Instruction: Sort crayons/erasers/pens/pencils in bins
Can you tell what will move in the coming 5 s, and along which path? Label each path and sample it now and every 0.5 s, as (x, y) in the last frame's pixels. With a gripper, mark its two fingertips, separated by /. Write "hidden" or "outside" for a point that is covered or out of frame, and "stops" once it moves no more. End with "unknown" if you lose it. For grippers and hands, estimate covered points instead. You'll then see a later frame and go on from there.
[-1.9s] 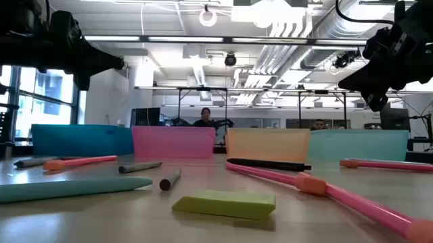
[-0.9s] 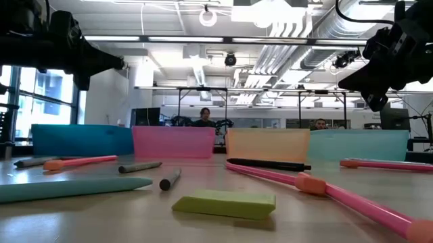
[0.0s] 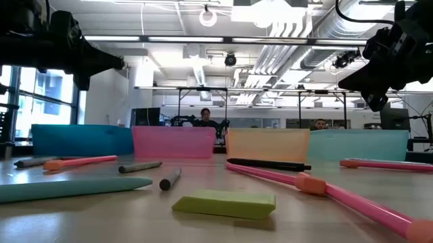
robot's left gripper: (122, 62)/(122, 62) (122, 62)/(122, 62) (122, 62)/(122, 62) (122, 62)/(122, 62) (122, 62)/(122, 62) (122, 62)/(122, 62) (122, 62)/(122, 62) (122, 67)/(122, 61) (122, 51)/(120, 37) (126, 22)/(125, 8) (125, 25)/(130, 11)

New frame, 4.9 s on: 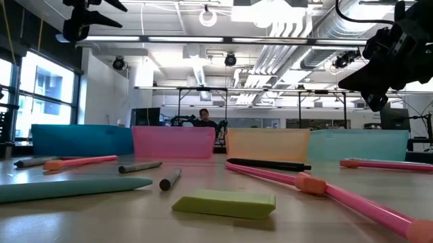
pink pencil with orange eraser cap: (80, 161) (80, 161) (80, 161) (80, 161) (80, 161) (80, 161) (79, 161) (80, 162) (107, 148) (168, 116) (209, 94)
robot's left gripper: (124, 27)/(128, 13) (113, 37)/(123, 23) (80, 68)/(95, 57) (53, 105)/(74, 99) (47, 135)/(69, 133) (50, 159)/(72, 157) (38, 174)/(51, 174) (47, 174)/(53, 174) (63, 163)/(67, 162) (161, 111)/(164, 109) (202, 101)/(204, 100)
robot's right gripper: (339, 87)/(339, 87) (339, 87)/(339, 87) (339, 87)/(339, 87) (338, 86)/(338, 86) (338, 85)/(338, 85) (338, 88)/(338, 88) (338, 89)/(338, 89) (338, 89)/(338, 89) (336, 82)/(336, 82) (334, 73)/(334, 73) (329, 34)/(329, 34)

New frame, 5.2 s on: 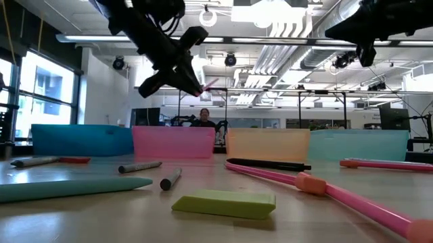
pink pencil with orange eraser cap: (207, 87) (189, 78) (191, 97) (191, 122) hidden hidden hidden hidden hidden hidden hidden
robot's left gripper: (198, 94)/(200, 93) (180, 86)/(181, 85) (178, 106)/(179, 105) (176, 128)/(177, 128) (164, 133)/(165, 133) (163, 134)/(165, 133) (161, 134)/(168, 132) (171, 102)/(177, 98) (153, 80)/(158, 76) (138, 94)/(143, 90) (137, 91)/(140, 87)
robot's right gripper: (324, 37)/(324, 37) (313, 55)/(313, 55) (317, 79)/(317, 79) (318, 80)/(318, 80) (320, 83)/(320, 83) (320, 82)/(320, 82) (323, 78)/(323, 79) (320, 48)/(320, 48) (343, 68)/(343, 68) (362, 103)/(362, 103) (360, 131)/(367, 131)

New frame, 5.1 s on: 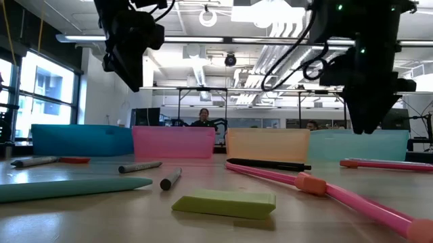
lavender pen: (388, 162) (388, 162) (388, 162) (388, 162) (387, 158) (384, 146) (339, 104) (322, 89) (330, 98) (338, 108) hidden
robot's left gripper: (137, 91)/(140, 87) (137, 91)/(140, 87) (137, 91)/(140, 87) (137, 91)/(140, 87) (137, 91)/(140, 87) (136, 93)/(140, 89) (138, 93)/(142, 89) (147, 90)/(150, 86) (154, 88)/(158, 83) stops
robot's right gripper: (358, 135)/(367, 134) (354, 156)/(365, 153) (355, 159)/(365, 156) (362, 169)/(371, 166) (369, 168)/(369, 168) (355, 146)/(356, 146) (315, 98)/(316, 99) (306, 79)/(308, 79) (315, 85)/(316, 85) (323, 100)/(323, 99) (327, 130)/(327, 130)

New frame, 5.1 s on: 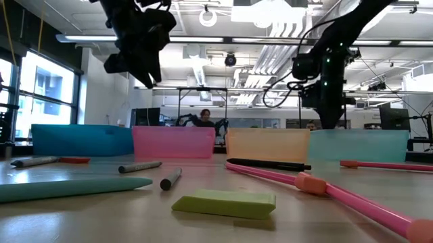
robot's left gripper: (152, 87)/(159, 82) (142, 81)/(149, 73) (101, 81)/(108, 74) (92, 81)/(98, 75) (103, 84)/(97, 75) (94, 114)/(79, 110) (92, 137)/(74, 138) (93, 149)/(75, 152) (94, 150)/(75, 152) (92, 157)/(73, 160) (89, 166)/(71, 170)
robot's right gripper: (327, 135)/(328, 135) (332, 151)/(332, 151) (330, 152)/(331, 151) (329, 150)/(333, 148) (321, 124)/(326, 123) (319, 108)/(324, 109) stops

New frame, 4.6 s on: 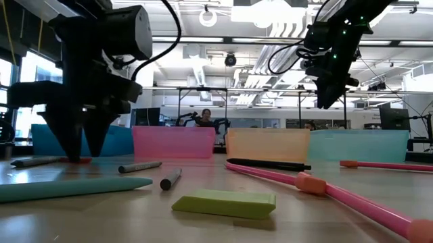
red crayon: (74, 160) (74, 160) (73, 160) (72, 160) (104, 135) (120, 115) (112, 105) hidden hidden hidden hidden
robot's left gripper: (95, 157)/(77, 161) (89, 163)/(71, 168) (82, 165)/(63, 169) (75, 167)/(69, 168) (111, 146)/(108, 147) (138, 96)/(139, 96) (117, 98)/(119, 98) (109, 123)/(111, 124) (108, 131)/(111, 132) (108, 130)/(113, 133) (106, 128)/(112, 130)
robot's right gripper: (320, 109)/(326, 110) (320, 109)/(326, 110) (320, 109)/(326, 110) (320, 109)/(325, 110) (320, 109)/(326, 110) (322, 110)/(328, 110) (316, 107)/(322, 109) (310, 103)/(315, 106) (310, 93)/(315, 99) (322, 83)/(329, 91) (286, 53)/(293, 65)

